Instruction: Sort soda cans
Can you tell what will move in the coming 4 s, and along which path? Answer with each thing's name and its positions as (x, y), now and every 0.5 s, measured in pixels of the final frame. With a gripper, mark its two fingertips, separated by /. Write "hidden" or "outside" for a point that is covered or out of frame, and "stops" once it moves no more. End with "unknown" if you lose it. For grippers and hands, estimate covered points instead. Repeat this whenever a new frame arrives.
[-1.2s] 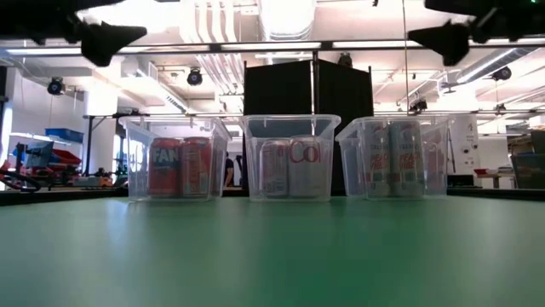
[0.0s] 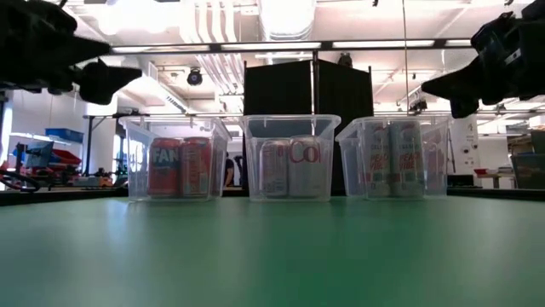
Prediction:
left gripper: (142, 73)/(112, 49) (144, 90)/(114, 64) (145, 98)/(116, 74) (146, 102)/(117, 79) stops
right gripper: (422, 89)/(422, 86) (414, 102)/(420, 102) (411, 108)/(419, 111) (421, 82)/(422, 82) (423, 77)/(423, 75) (423, 80)/(421, 78) stops

